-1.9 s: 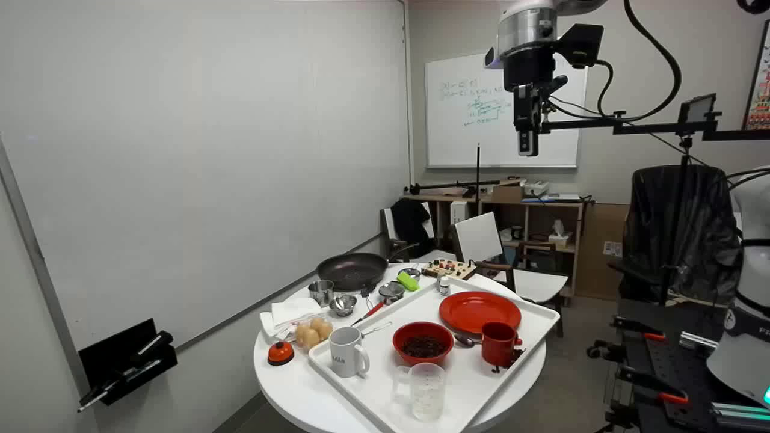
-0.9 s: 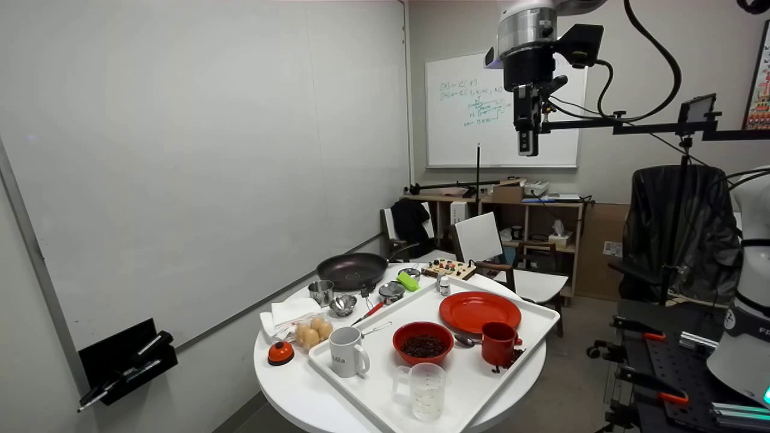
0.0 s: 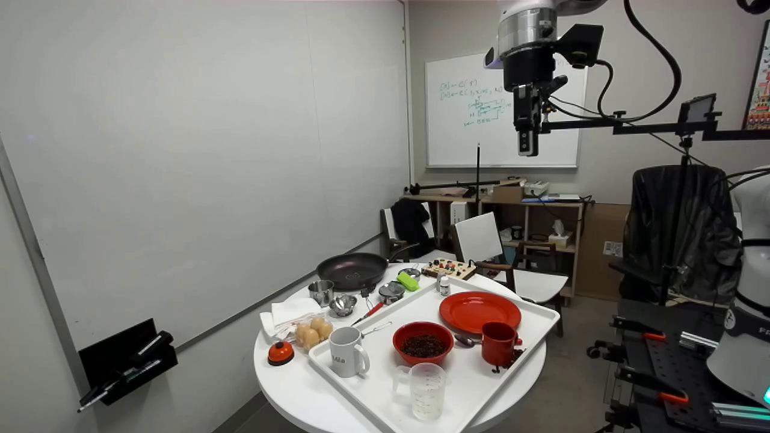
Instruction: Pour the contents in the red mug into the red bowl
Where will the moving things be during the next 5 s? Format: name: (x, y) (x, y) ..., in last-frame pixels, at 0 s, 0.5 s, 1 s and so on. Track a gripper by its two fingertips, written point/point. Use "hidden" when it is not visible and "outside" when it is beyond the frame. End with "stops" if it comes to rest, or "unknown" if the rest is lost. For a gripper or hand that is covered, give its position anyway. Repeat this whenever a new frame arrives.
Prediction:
gripper: (531, 156)/(524, 157) (531, 157)/(524, 158) (522, 181)/(512, 185) (531, 206)/(535, 213) (550, 220)/(571, 227) (550, 218)/(574, 228) (521, 235)/(545, 252) (525, 262)/(550, 278) (531, 269)/(559, 284) (525, 267)/(552, 283) (504, 267)/(529, 284)

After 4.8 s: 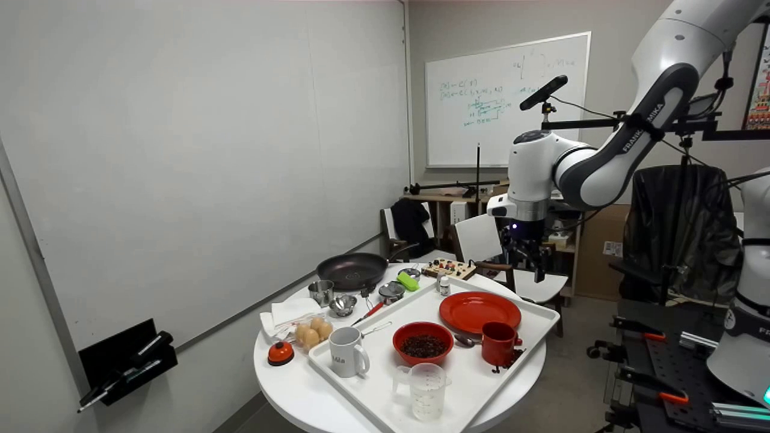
gripper: (510, 263)/(535, 280) (504, 282)/(529, 299) (508, 304)/(533, 320) (509, 314)/(534, 330) (505, 306)/(529, 324) (505, 315)/(529, 332) (510, 332)/(527, 344) (518, 341)/(522, 344) (509, 335)/(523, 346) (505, 335)/(519, 345) (507, 337)/(511, 340)

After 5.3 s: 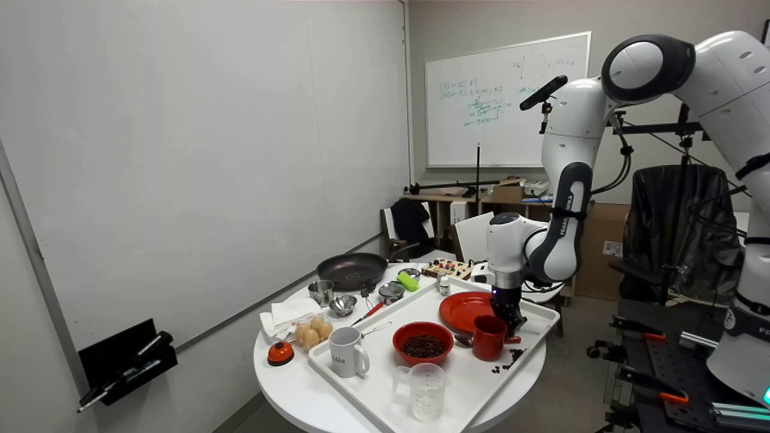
red mug: (490, 338) (494, 327) (486, 302) (464, 283) (451, 282) (449, 287) (454, 287) (455, 281) (453, 276) (450, 272) (449, 268)
gripper: (504, 334)/(508, 337) (507, 326)/(511, 329) (500, 295)/(504, 298) (477, 272)/(481, 274) (464, 271)/(467, 273) (462, 275)/(466, 277) (469, 273)/(473, 274) (470, 263)/(474, 264) (467, 260)/(471, 262) (468, 257)/(471, 260) (468, 253)/(471, 257)

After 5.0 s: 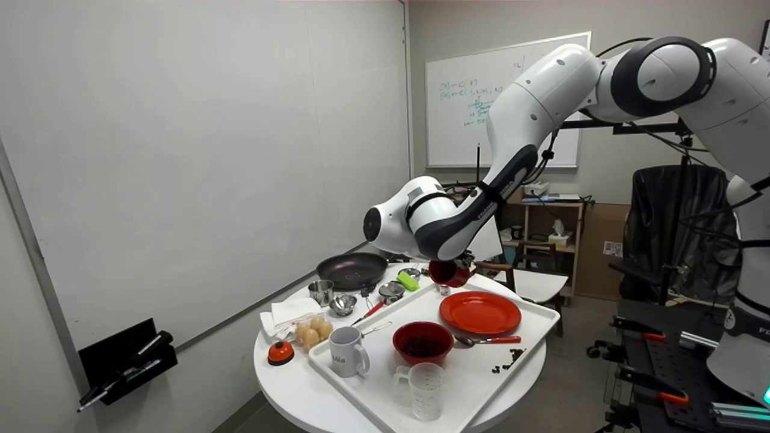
red mug: (449, 268) (447, 264) hidden hidden hidden (450, 239) (450, 236) stops
gripper: (468, 253)/(471, 257) (464, 246)/(467, 250) (461, 243)/(464, 246) (458, 238)/(462, 242) (457, 232)/(460, 236) (458, 226)/(461, 230) (457, 222)/(460, 226) (455, 219)/(459, 223) (454, 217)/(457, 221) (445, 225)/(449, 229) (447, 224)/(450, 228)

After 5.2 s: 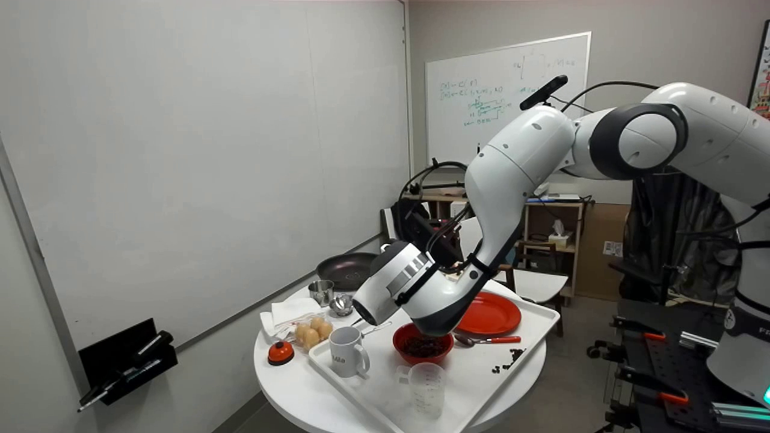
red mug: (448, 232) (453, 223) (446, 232) (442, 247) hidden (431, 284) (428, 285) (424, 288) (420, 291) (426, 296) (427, 300)
gripper: (453, 219)/(457, 223) (462, 209)/(466, 213) (454, 219)/(458, 222) (446, 234)/(450, 238) (449, 251)/(452, 255) (448, 267)/(450, 271) (454, 278)/(455, 282) (442, 283)/(443, 286) (437, 289)/(438, 293) (446, 294)/(447, 297) (449, 299)/(450, 302)

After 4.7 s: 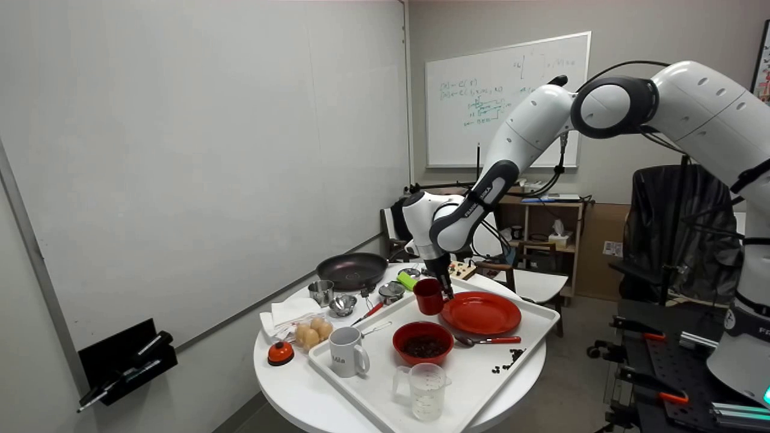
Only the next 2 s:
red mug: (430, 297) (425, 302) (423, 304) (422, 313) (421, 314)

